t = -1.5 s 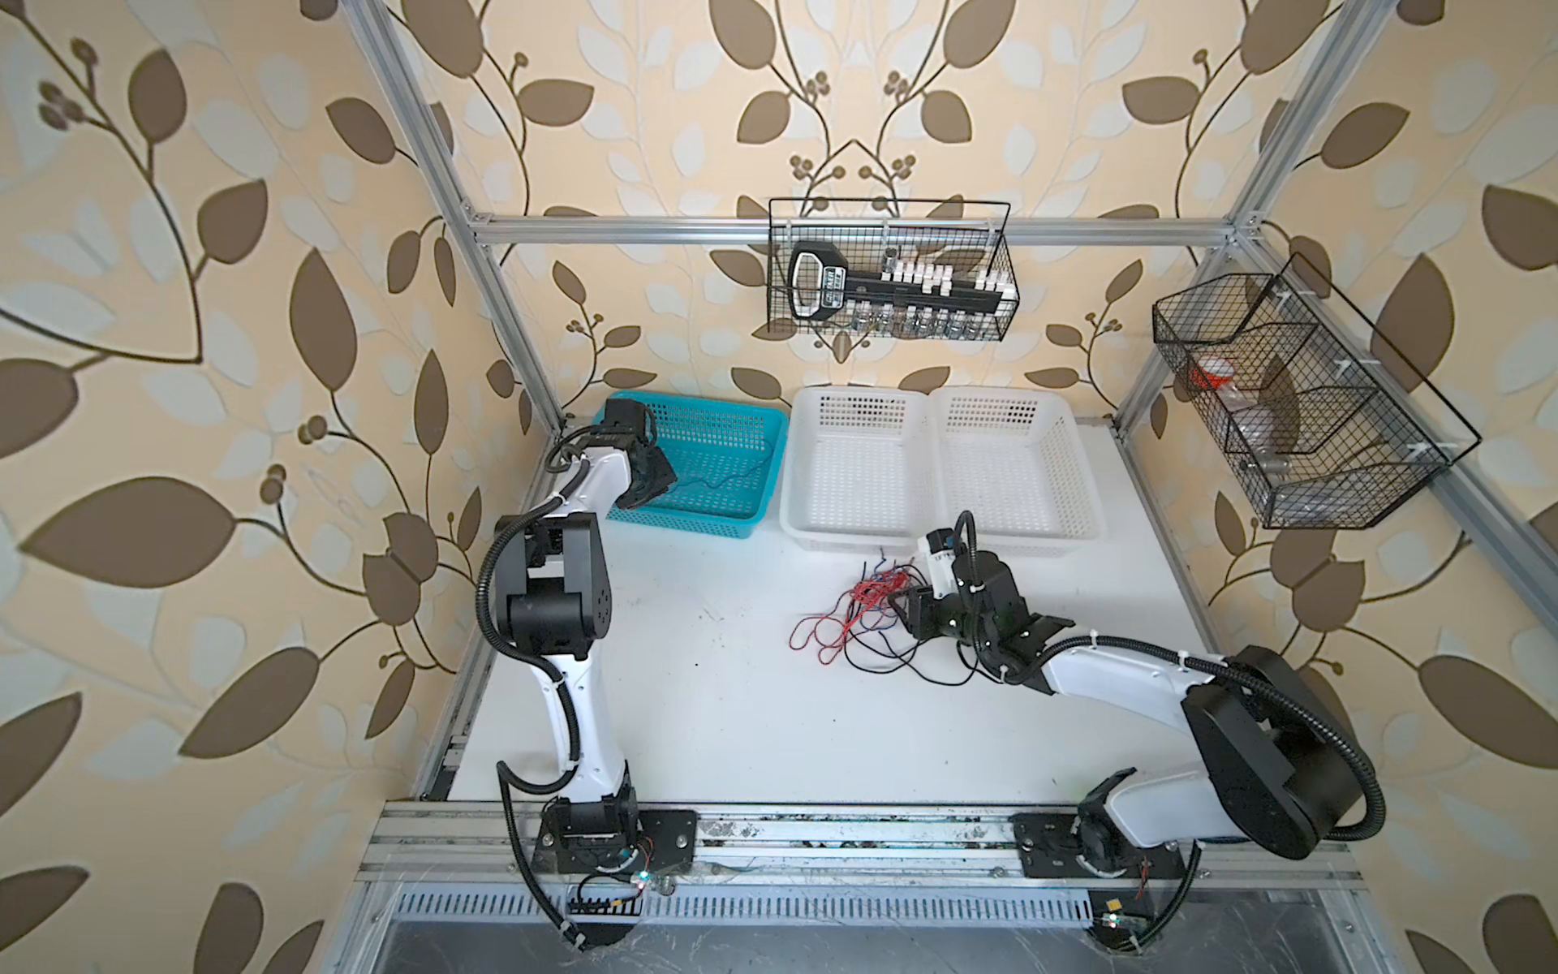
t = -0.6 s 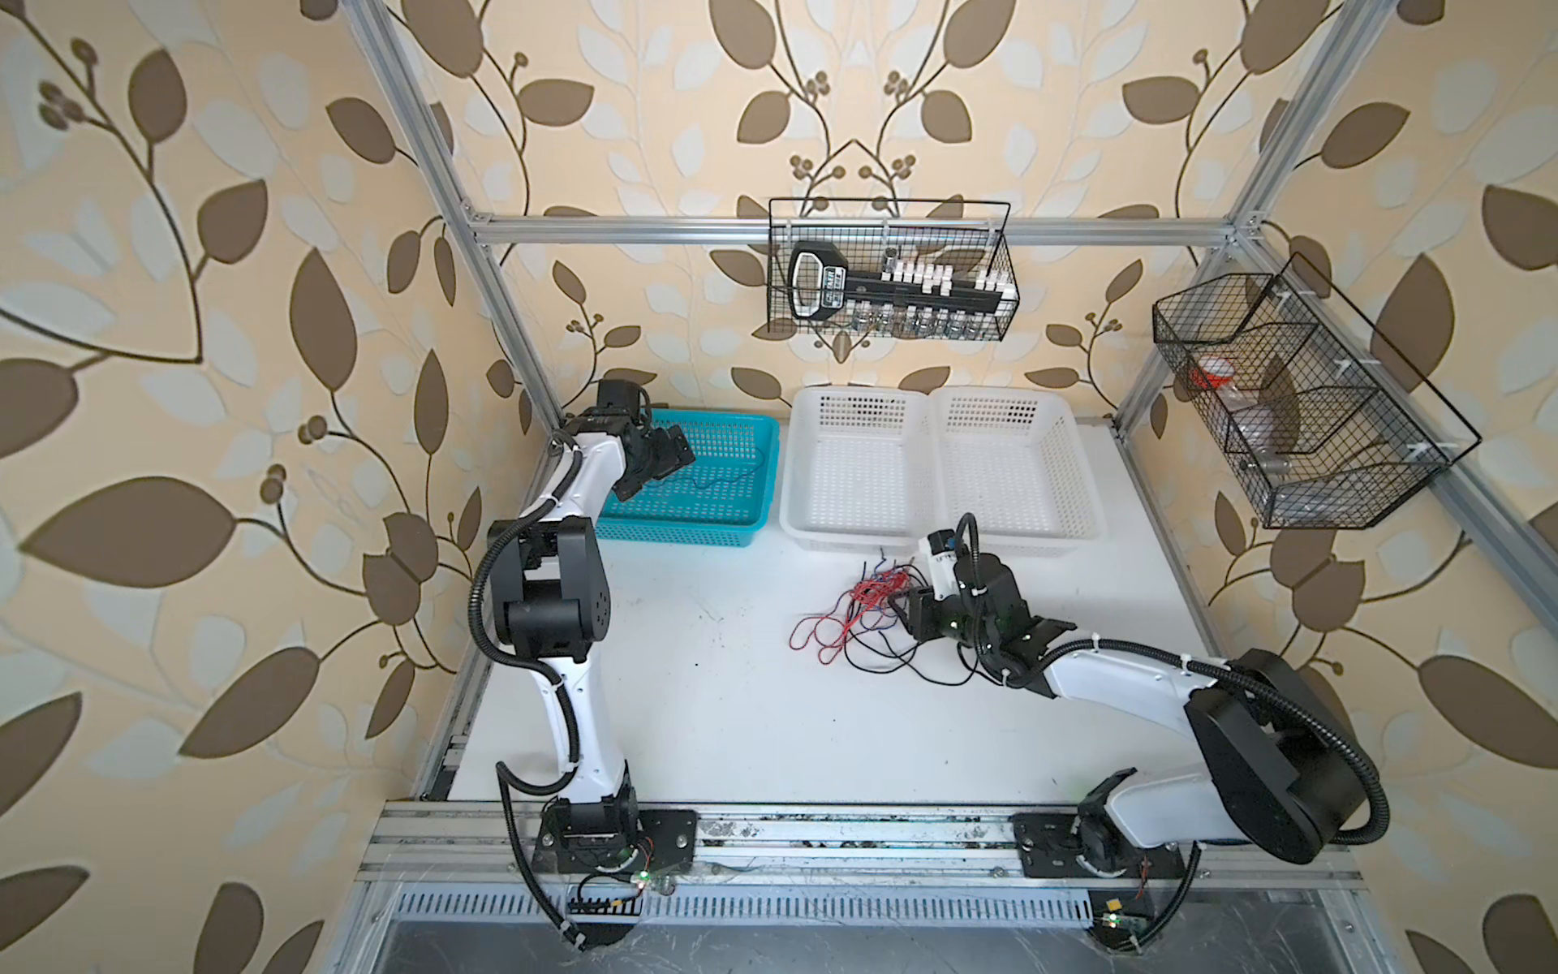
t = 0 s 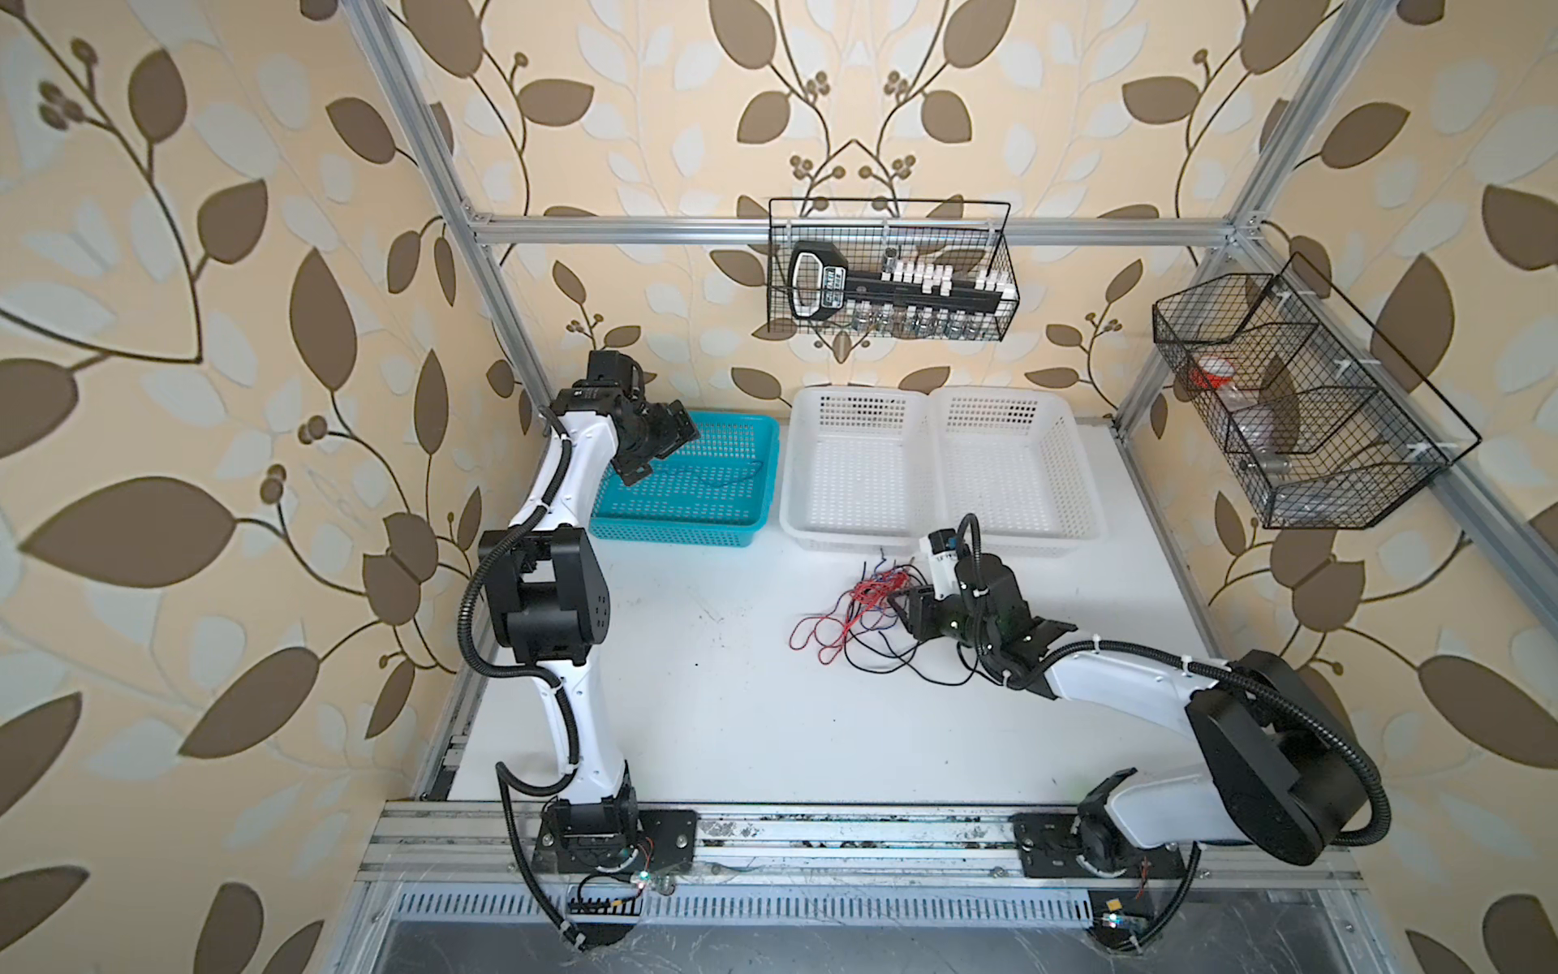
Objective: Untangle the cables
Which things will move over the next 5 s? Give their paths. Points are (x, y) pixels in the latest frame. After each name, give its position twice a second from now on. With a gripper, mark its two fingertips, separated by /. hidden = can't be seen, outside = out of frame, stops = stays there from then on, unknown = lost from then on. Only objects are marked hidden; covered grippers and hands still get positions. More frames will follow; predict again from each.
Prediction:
left gripper: (674, 450)/(699, 431) (728, 494)/(745, 470) (781, 539)/(790, 510) (833, 585)/(840, 555) (861, 628)/(871, 604) (860, 639)/(869, 624) (856, 628)/(863, 619) (854, 623)/(862, 616) (854, 616)/(862, 608) (860, 602)/(868, 589) (875, 598)/(882, 576)

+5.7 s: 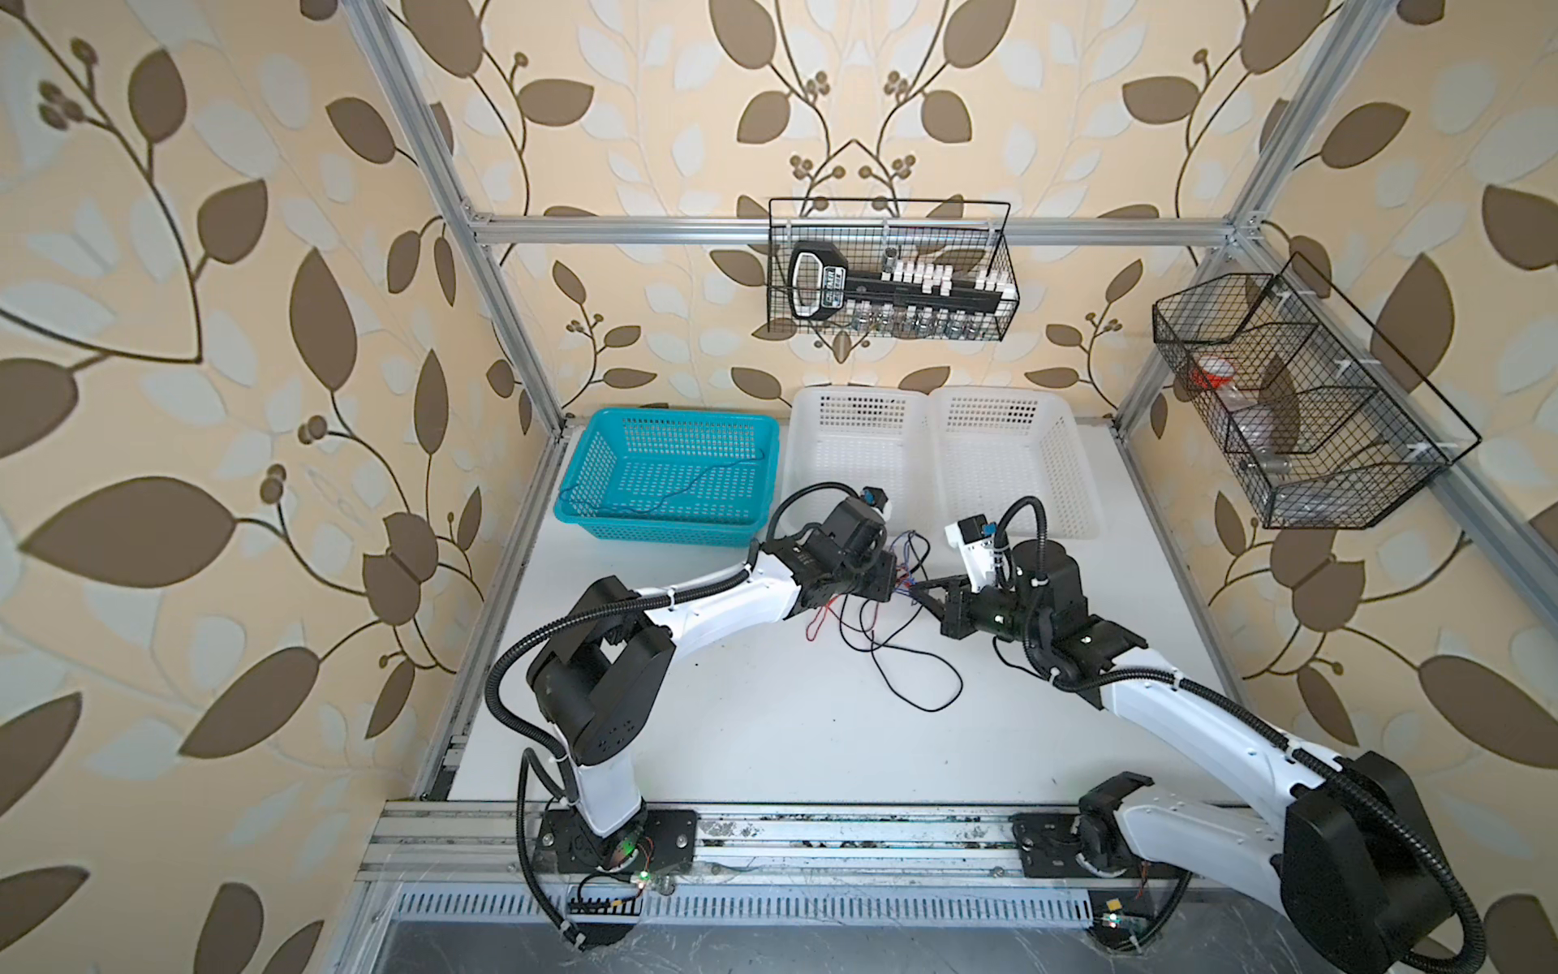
blue cable: (891, 577) (891, 577) (885, 579) (882, 585) (878, 590) (873, 596) (858, 592) (854, 587) (838, 579) (797, 572) (741, 558)
black cable: (889, 592) (889, 592) (885, 594) (882, 592) (882, 588) (883, 579) (886, 566) (900, 558) (901, 551) (880, 539) (865, 526)
black cable: (906, 655) (906, 655) (900, 657) (888, 661) (880, 662) (875, 660) (858, 649) (869, 643) (880, 640) stops
left gripper: (891, 597)/(898, 575) (897, 597)/(904, 577) (890, 600)/(896, 589) (885, 603)/(889, 594) (880, 606)/(885, 596) (873, 604)/(878, 594) (858, 608)/(863, 599) (852, 605)/(857, 596) (835, 599)/(840, 589) (793, 591)/(797, 581) (737, 564)/(742, 555)
right gripper: (908, 589)/(913, 584) (906, 591)/(913, 582) (921, 584)/(934, 570) (913, 576)/(932, 563) (911, 565)/(929, 552) (927, 553)/(936, 546) (946, 555)/(953, 550) (971, 557)/(978, 552) (991, 562)/(998, 557) (1002, 571)/(1009, 566) (1006, 575)/(1013, 570)

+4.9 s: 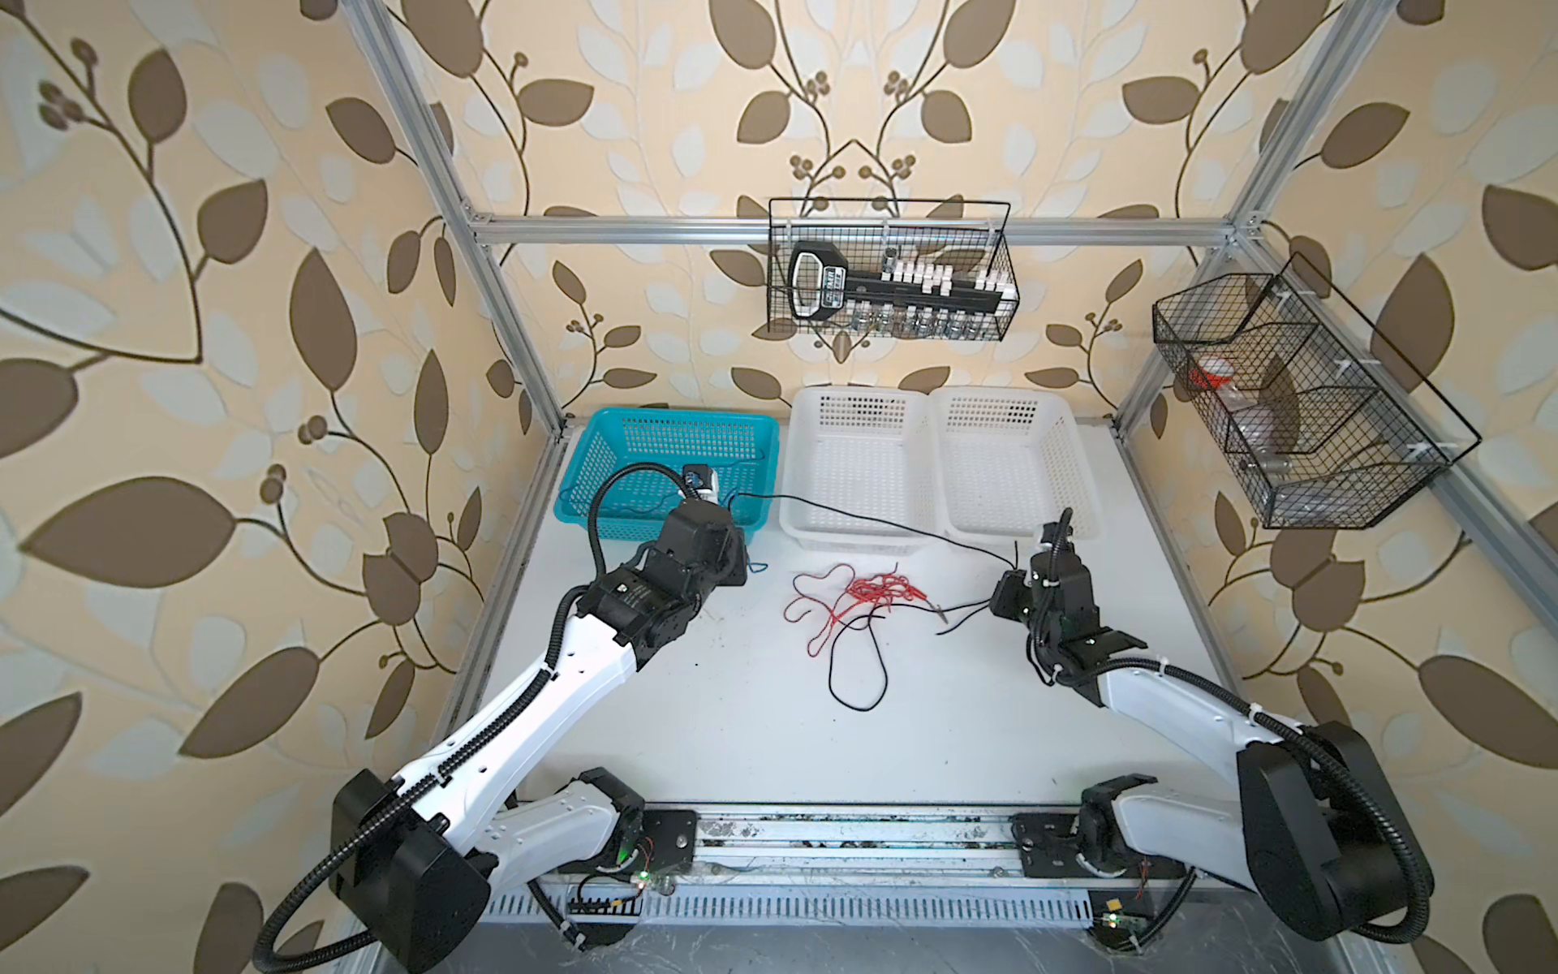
blue cable: (745, 562) (726, 539) (706, 516) (704, 504) stops
black cable: (864, 521) (868, 545) (872, 570) (875, 577) (876, 572) (873, 564) (870, 562) (869, 562) (868, 561) (873, 560) (879, 545)
left gripper: (740, 570)/(745, 560) (724, 541)/(730, 534) (708, 513)/(714, 507) (708, 502)/(717, 497) (710, 505)/(726, 498) (725, 512)/(731, 486) (794, 547)/(804, 509) (853, 586)/(872, 554) (867, 593)/(879, 576) (864, 582)/(871, 572) (862, 562)/(869, 553)
right gripper: (1005, 575)/(1013, 570) (1007, 578)/(1015, 573) (1009, 581)/(1017, 576) (1009, 576)/(1016, 571) (1005, 565)/(1012, 560) (993, 548)/(1000, 543) (982, 543)/(989, 539) (979, 545)/(986, 541) (980, 548)/(989, 542) (975, 566)/(988, 558) (967, 573)/(983, 564)

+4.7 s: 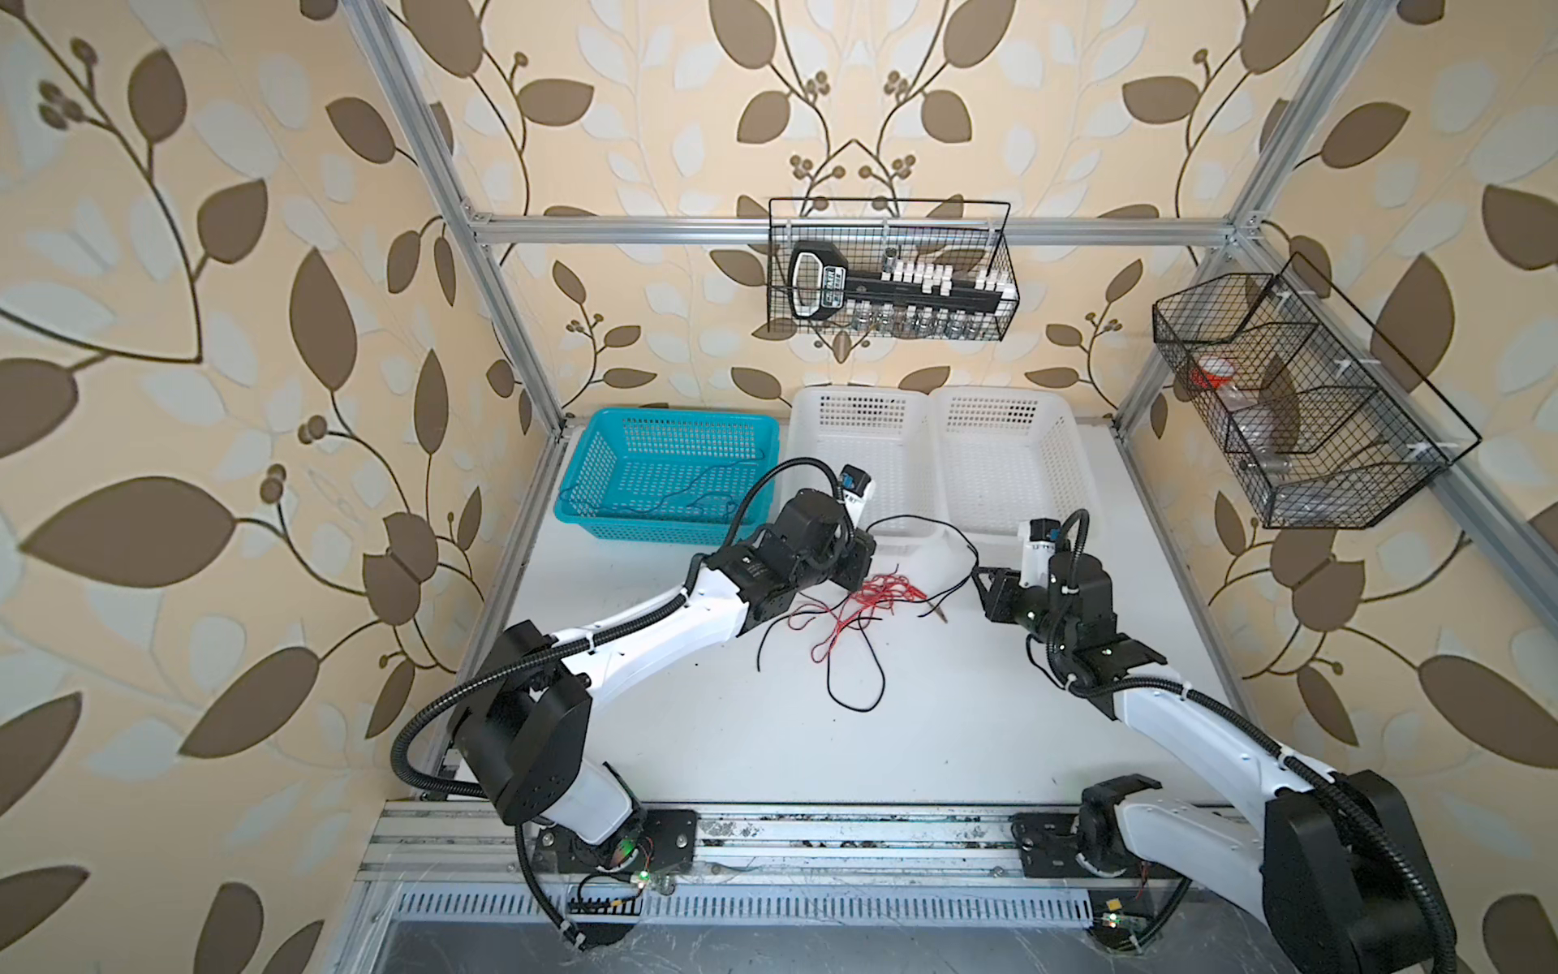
black cable: (876, 560) (881, 536) (890, 492) (898, 443) (889, 409) (874, 475) (866, 482) stops
left gripper: (862, 577)/(869, 567) (862, 553)/(869, 543) (862, 505)/(869, 495) (869, 448)/(876, 438) (869, 412)/(876, 404) (864, 468)/(872, 460) (854, 499)/(861, 494) (845, 510)/(854, 505) (836, 516)/(852, 511) (843, 533)/(852, 501) (831, 570)/(837, 536)
right gripper: (971, 577)/(986, 567) (964, 570)/(981, 562) (964, 572)/(981, 567) (966, 582)/(983, 575) (966, 584)/(983, 580) (964, 587)/(981, 582) (964, 599)/(981, 591) (963, 614)/(980, 604) (955, 627)/(974, 615) (945, 641)/(963, 630) (941, 644)/(952, 636)

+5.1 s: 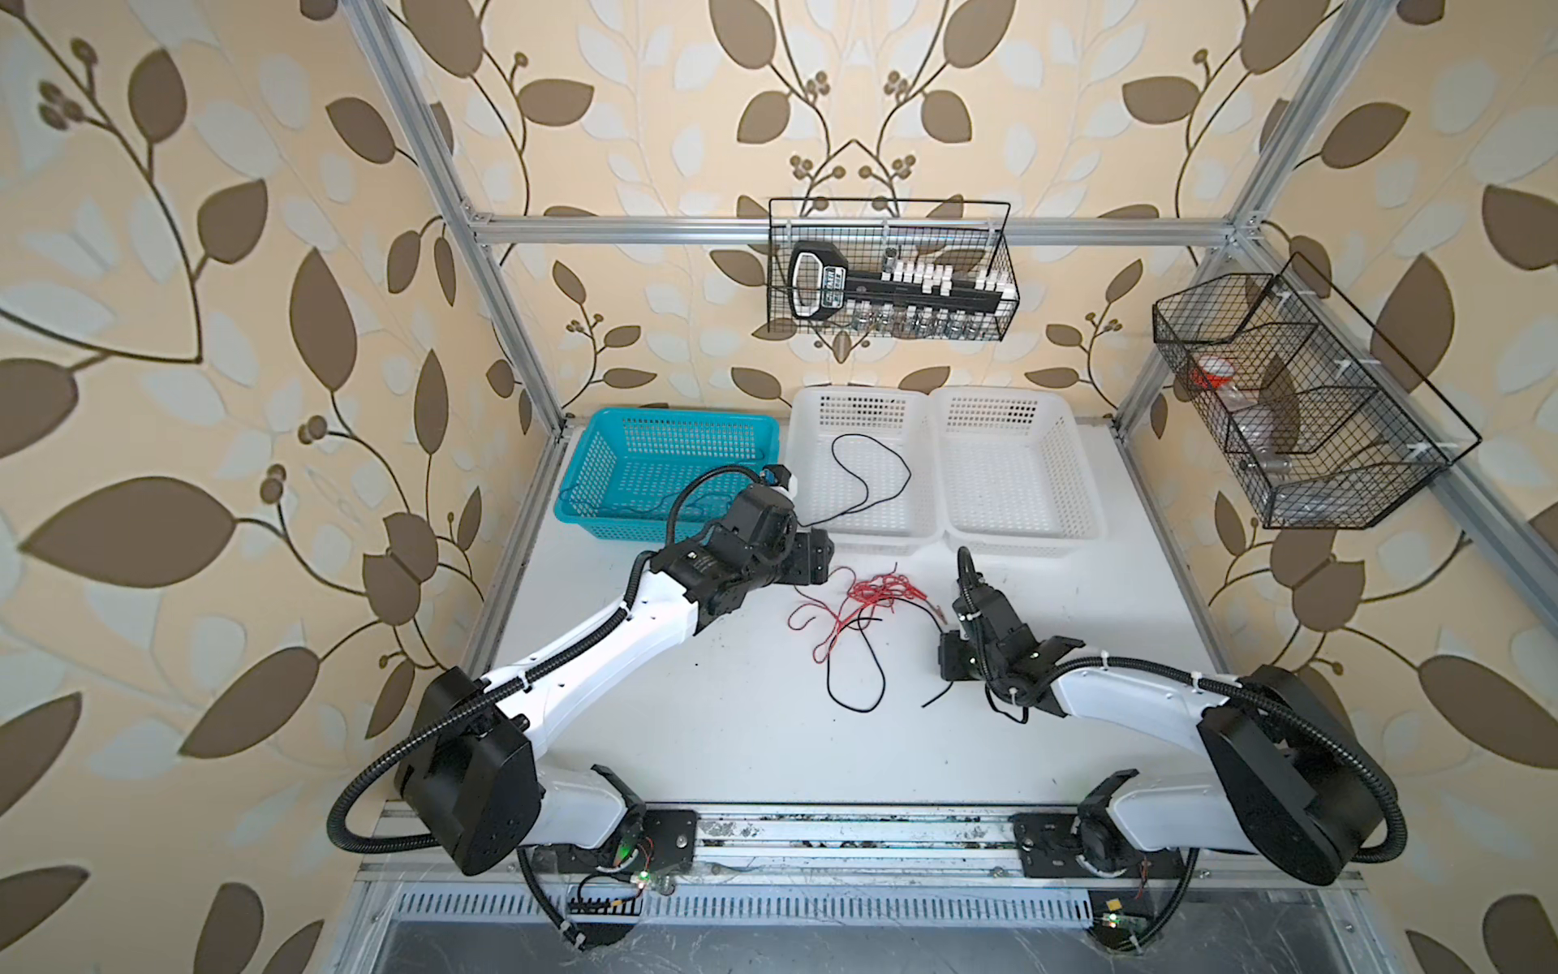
black cable: (884, 653) (879, 643) (903, 616) (898, 592) (897, 587) (896, 576) (904, 573) (908, 563) (908, 545) (876, 516) (875, 489)
left gripper: (828, 580)/(833, 545) (830, 589)/(840, 555) (835, 601)/(847, 567) (847, 611)/(862, 575) (855, 628)/(872, 592) (869, 630)/(887, 597) (882, 608)/(901, 577) (880, 596)/(894, 568) (884, 558)/(896, 533) (882, 522)/(894, 496) (886, 496)/(897, 476)
right gripper: (940, 645)/(949, 638) (947, 618)/(954, 614) (952, 580)/(959, 575) (952, 555)/(959, 550) (945, 547)/(952, 542) (949, 542)/(956, 537) (959, 536)/(966, 531) (969, 536)/(978, 530) (962, 562)/(974, 555) (956, 579)/(978, 572) (952, 586)/(973, 578)

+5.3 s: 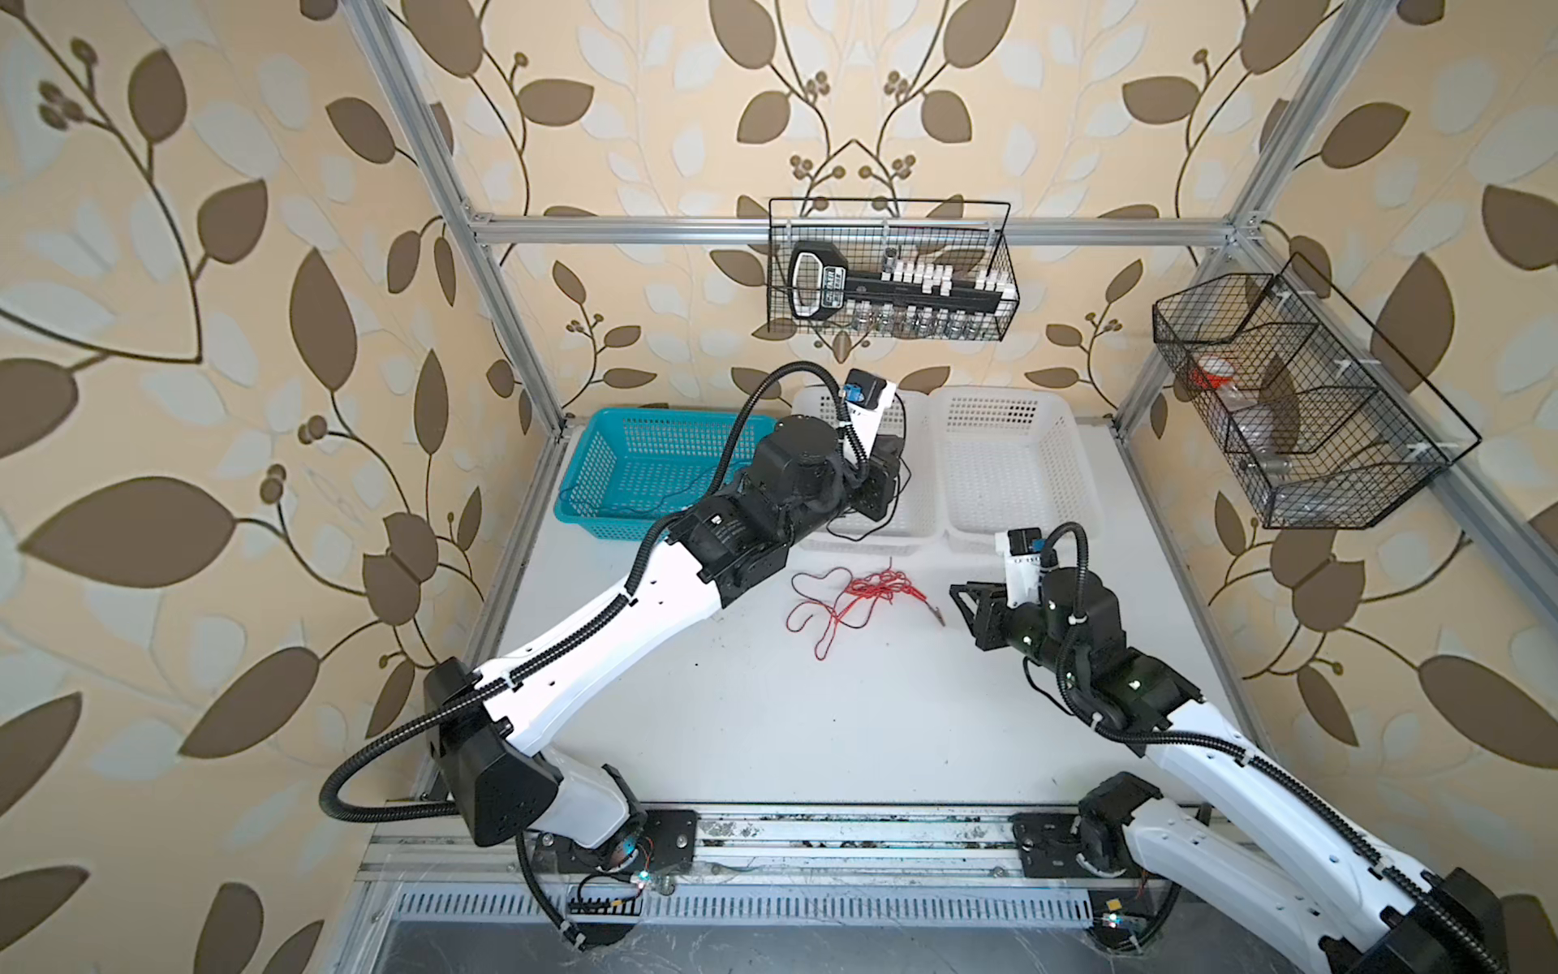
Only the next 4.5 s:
black cable: (874, 475) (859, 475) (841, 490) (830, 499) stops
left gripper: (889, 482)/(898, 465) (870, 477)/(879, 464) (843, 494)/(853, 486) (829, 504)/(843, 496) (850, 502)/(856, 478) (860, 510)/(864, 477) (837, 563)/(844, 532) (817, 621)/(824, 590) (819, 645)/(827, 617) (829, 653)/(836, 633)
right gripper: (949, 589)/(971, 582) (949, 591)/(971, 584) (949, 595)/(971, 587) (949, 597)/(970, 590) (945, 601)/(966, 594) (931, 609)/(953, 601) (903, 619)/(925, 609) (865, 631)/(889, 619) stops

